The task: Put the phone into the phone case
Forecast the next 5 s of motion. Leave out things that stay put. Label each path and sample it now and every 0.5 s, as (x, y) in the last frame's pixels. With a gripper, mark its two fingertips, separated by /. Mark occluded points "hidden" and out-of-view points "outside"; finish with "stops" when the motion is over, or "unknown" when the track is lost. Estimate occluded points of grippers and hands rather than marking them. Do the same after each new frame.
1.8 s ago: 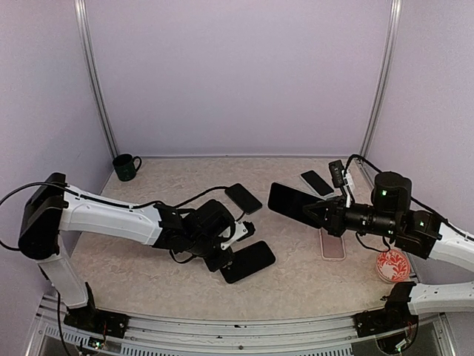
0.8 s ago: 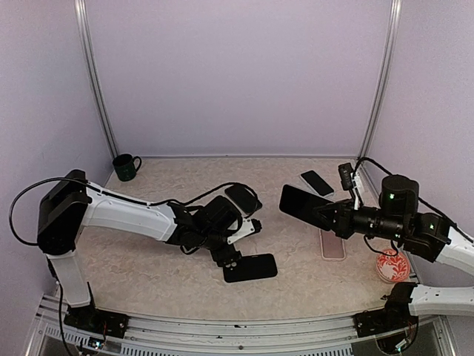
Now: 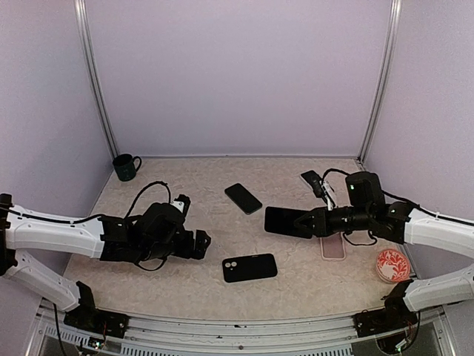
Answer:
black smartphone: (291, 223) (287, 216) (276, 221) (269, 238) (264, 252) (260, 261) (256, 264) (255, 265) stops
robot's left gripper: (180, 235)/(210, 240) (169, 230)/(199, 224) (175, 248)/(203, 241) (186, 262)/(213, 254) (203, 258)/(227, 249) (212, 269)/(237, 262) (220, 268)/(244, 261) (218, 266)/(244, 260) (218, 266)/(244, 261) (222, 267)/(249, 263) (222, 268)/(249, 264)
robot's right gripper: (296, 222)/(297, 222) (294, 213)/(295, 213) (282, 217)/(283, 217) (274, 234)/(275, 235) (272, 250)/(272, 250) (267, 258)/(267, 258) (264, 261)/(265, 261) (262, 262)/(262, 263) (261, 262)/(262, 262) (261, 261)/(261, 262) (257, 262)/(257, 263)

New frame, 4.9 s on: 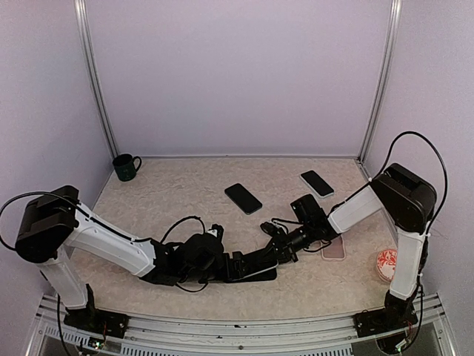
black smartphone: (252, 265) (250, 265) (248, 266) (247, 267) (245, 267) (243, 265) (242, 259) stops
black phone case: (249, 269) (247, 271) (247, 272) (246, 272) (244, 271) (242, 270) (242, 264) (240, 261) (239, 261) stops
robot's left gripper: (222, 268)/(249, 264) (222, 268)/(249, 264) (221, 272)/(248, 267) (220, 272)/(248, 268) (217, 271)/(245, 268) (214, 261)/(241, 257) (200, 261)/(226, 255) (217, 257)/(238, 252) (222, 260)/(239, 256) (223, 260)/(234, 258) (227, 260)/(235, 259)
robot's right gripper: (259, 262)/(259, 263) (256, 263)/(256, 264) (256, 264)/(256, 265) (254, 265)/(254, 266) (250, 267)/(250, 267) (249, 264)/(250, 265) (250, 257)/(250, 258) (249, 254)/(249, 254) (248, 255)/(248, 256) stops

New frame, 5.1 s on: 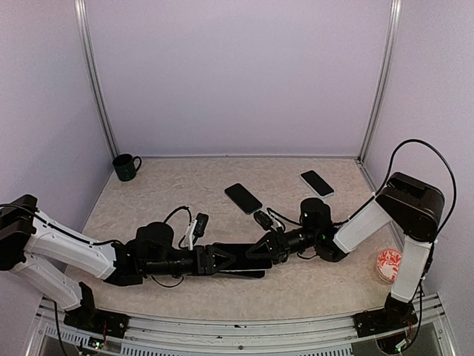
black phone case: (238, 264) (237, 262) (236, 261) (237, 262) (237, 260) (235, 254) (235, 253) (236, 253) (238, 255) (238, 257) (238, 260)
robot's left gripper: (228, 260)/(235, 259) (227, 262)/(232, 261) (231, 262)/(233, 261) (228, 264)/(230, 264) (226, 261)/(228, 262) (219, 253)/(220, 255) (219, 255)/(219, 257) (220, 253)/(220, 255) (221, 252)/(223, 255) (220, 249)/(223, 253) (210, 250)/(224, 259)
robot's right gripper: (246, 256)/(247, 259) (245, 257)/(246, 260) (246, 257)/(248, 260) (257, 251)/(262, 254) (268, 245)/(270, 243) (273, 257)/(265, 248) (276, 264)/(263, 257) (276, 260)/(268, 256) (267, 261)/(264, 259) (258, 255)/(258, 254) (261, 250)/(261, 249)

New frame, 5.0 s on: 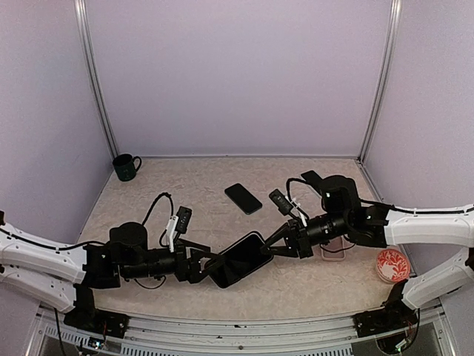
black smartphone: (238, 260) (241, 255) (241, 252) (241, 249) (236, 256) (233, 263) (233, 265) (233, 266) (234, 263) (236, 258) (237, 255)
black phone case: (238, 260) (241, 255) (241, 252) (241, 249) (236, 255) (233, 262) (233, 265) (233, 266) (234, 263) (236, 258) (237, 255)
robot's left gripper: (210, 250)/(224, 259) (211, 253)/(220, 263) (220, 256)/(223, 260) (222, 258)/(222, 259) (215, 262)/(217, 263) (213, 270)/(214, 273) (213, 272)/(214, 274) (214, 274)/(215, 276) (214, 268)/(215, 270) (214, 265)/(215, 266) (215, 259)/(216, 261)
robot's right gripper: (261, 250)/(261, 249) (267, 235)/(267, 234) (267, 237)/(266, 236) (269, 241)/(268, 238) (266, 244)/(264, 236) (264, 246)/(263, 237) (262, 251)/(260, 246) (260, 250)/(260, 249) (258, 242)/(258, 241) (259, 236)/(260, 234) (278, 217)/(278, 211)

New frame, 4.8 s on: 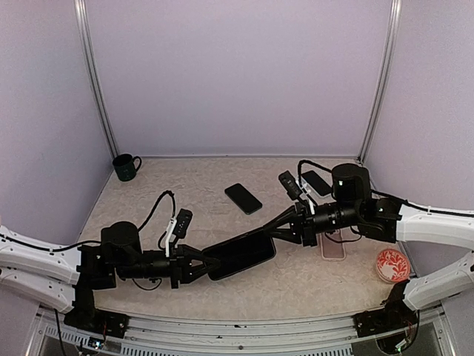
black smartphone: (238, 254) (236, 255) (233, 256) (230, 258) (228, 257) (226, 255) (226, 256) (225, 259) (230, 260) (236, 262) (239, 272)
black phone case: (238, 254) (236, 255) (233, 256) (230, 258) (228, 257) (226, 255) (226, 256) (225, 259) (230, 260) (236, 262) (239, 272)
robot's left gripper: (217, 260)/(218, 262) (213, 262)/(214, 264) (211, 262)/(213, 263) (213, 265)/(214, 266) (211, 266)/(213, 267) (209, 262)/(211, 263) (209, 262)/(211, 263) (207, 266)/(208, 267) (207, 263)/(208, 265) (219, 266)/(220, 268) (221, 277)/(223, 278)
robot's right gripper: (266, 230)/(266, 228) (277, 222)/(277, 215) (266, 245)/(268, 239) (255, 238)/(256, 235) (251, 240)/(254, 234) (252, 246)/(258, 236) (252, 253)/(253, 249) (253, 258)/(254, 256) (256, 253)/(266, 235) (265, 262)/(270, 222) (251, 287)/(247, 245)

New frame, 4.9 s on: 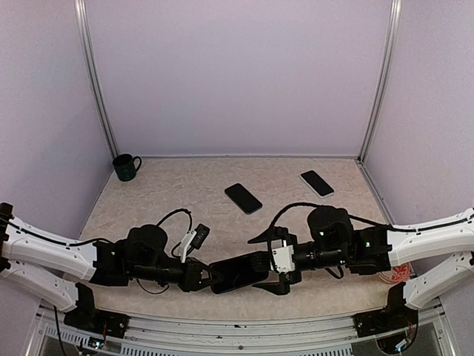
black smartphone: (239, 272) (240, 272) (242, 271) (242, 271) (244, 267) (249, 244) (245, 196) (263, 188) (284, 185) (289, 190) (291, 194)
black phone case: (239, 272) (240, 272) (242, 271) (242, 271) (244, 267) (249, 244) (245, 196) (263, 188) (284, 185) (289, 190) (291, 194)
robot's left gripper: (221, 276)/(223, 277) (222, 276)/(224, 277) (223, 275)/(225, 276) (223, 274)/(225, 275) (222, 265)/(229, 269) (179, 224)/(187, 224) (176, 238)/(188, 236) (175, 242)/(188, 241) (177, 244)/(189, 242) stops
robot's right gripper: (253, 285)/(250, 243) (247, 292)/(243, 252) (245, 292)/(242, 253) (245, 284)/(243, 252) (246, 285)/(245, 254) (252, 252)/(261, 224) (246, 208)/(263, 187) (262, 196)/(280, 182) (280, 194)/(297, 186) (284, 197)/(301, 191) (285, 200)/(302, 193)

